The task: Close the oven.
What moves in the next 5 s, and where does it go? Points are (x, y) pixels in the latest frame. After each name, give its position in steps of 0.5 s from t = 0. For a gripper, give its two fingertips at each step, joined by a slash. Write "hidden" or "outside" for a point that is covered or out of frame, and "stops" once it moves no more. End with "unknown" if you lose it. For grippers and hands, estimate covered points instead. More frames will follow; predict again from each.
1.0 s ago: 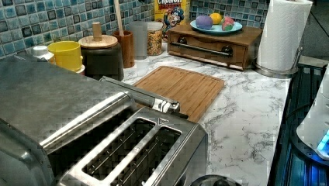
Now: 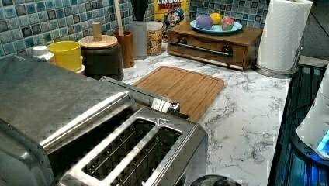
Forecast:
glass oven door with metal handle: (129, 105) (129, 105) (129, 105) (129, 105) (129, 105) (129, 105) (129, 105) (128, 104) (127, 102) (124, 97) (120, 94)
black robot gripper: (138, 21)/(141, 20) (151, 43)/(154, 42) (154, 56)/(157, 55) (147, 79)/(150, 78) (148, 95)/(151, 94) (145, 94)/(148, 93) (142, 97)/(145, 96) (143, 104)/(146, 103) (137, 98)/(140, 98) (132, 88)/(135, 87) (125, 80)/(129, 80)

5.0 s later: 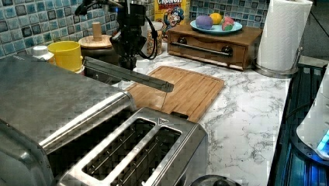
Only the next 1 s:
glass oven door with metal handle: (120, 94) (116, 92) (108, 91)
black robot gripper: (125, 80)/(129, 80) (114, 73)/(117, 72) (89, 65)/(93, 64)

